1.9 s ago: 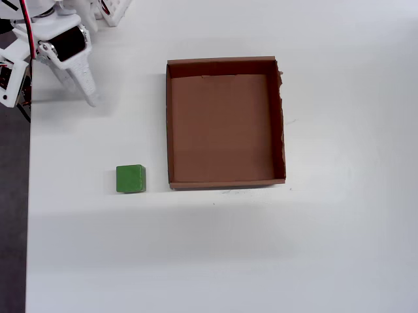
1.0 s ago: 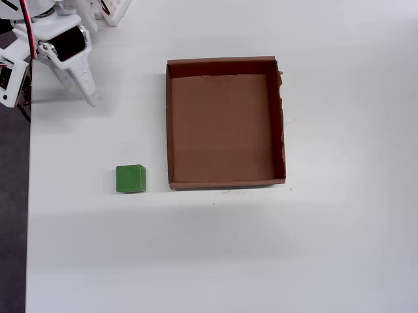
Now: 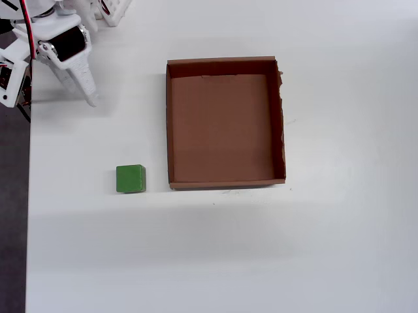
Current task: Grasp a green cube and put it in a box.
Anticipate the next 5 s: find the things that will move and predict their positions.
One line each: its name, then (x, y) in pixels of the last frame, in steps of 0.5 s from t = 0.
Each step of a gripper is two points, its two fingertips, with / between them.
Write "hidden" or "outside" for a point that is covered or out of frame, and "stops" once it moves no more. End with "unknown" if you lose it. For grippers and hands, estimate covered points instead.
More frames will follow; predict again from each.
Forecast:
gripper: (68, 61)/(73, 67) (65, 85)/(70, 90) (65, 95)/(71, 100) (68, 117)/(76, 120) (76, 119)/(86, 121) (85, 130)/(98, 133) (90, 137)/(108, 141) (102, 154)/(120, 156) (113, 159)/(130, 161) (115, 159)/(127, 161) (116, 160)/(123, 160)

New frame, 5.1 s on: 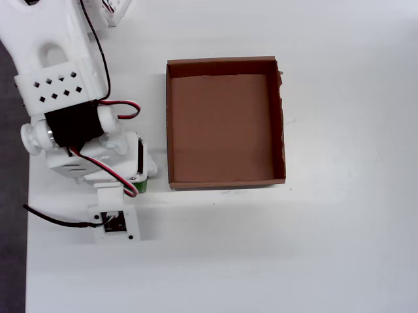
green cube: (132, 179) (131, 179) (130, 177) (134, 165) (167, 136) (198, 123) (222, 116) (224, 119) (227, 119) stops
gripper: (116, 161)/(122, 161) (115, 161)/(118, 161) (113, 160)/(114, 160) (114, 149)/(114, 149) (141, 116)/(141, 116) (175, 100)/(175, 100) (191, 100)/(191, 100) (192, 105)/(192, 105) (199, 106)/(199, 106) (193, 104)/(199, 103) (119, 92)/(126, 93)

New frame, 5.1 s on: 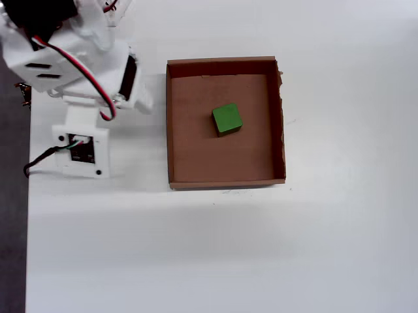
gripper: (103, 88)/(110, 90) (77, 74)/(83, 77) (76, 64)/(81, 67) stops

